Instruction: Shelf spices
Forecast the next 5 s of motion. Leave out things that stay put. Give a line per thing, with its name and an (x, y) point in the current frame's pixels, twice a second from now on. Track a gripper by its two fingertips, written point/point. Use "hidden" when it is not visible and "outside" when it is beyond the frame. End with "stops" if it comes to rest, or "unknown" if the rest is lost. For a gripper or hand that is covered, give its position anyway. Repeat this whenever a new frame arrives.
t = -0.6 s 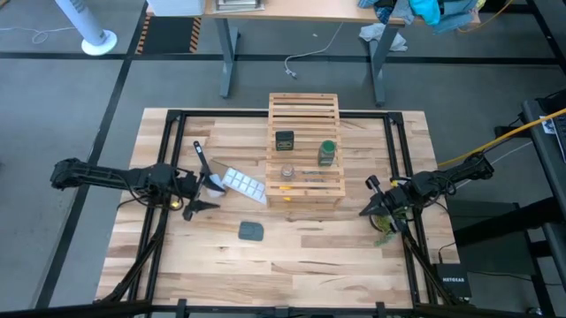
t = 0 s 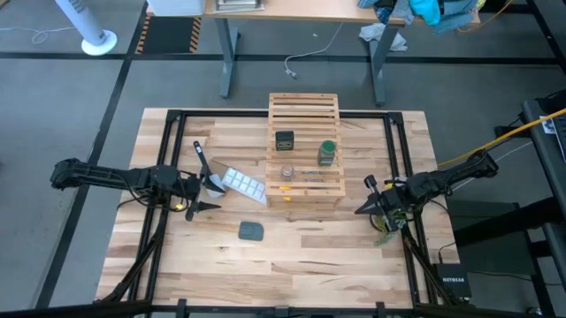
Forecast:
robot's left gripper: (225, 193)/(222, 207) (225, 193)/(222, 207) (225, 193)/(222, 206) (225, 193)/(221, 206) (221, 188)/(216, 202) (219, 181)/(216, 195) stops
robot's right gripper: (355, 214)/(355, 213) (353, 215)/(353, 214) (353, 215)/(353, 214) (353, 215)/(353, 214) (358, 211)/(358, 211) (351, 194)/(351, 193) (350, 189)/(350, 188) stops

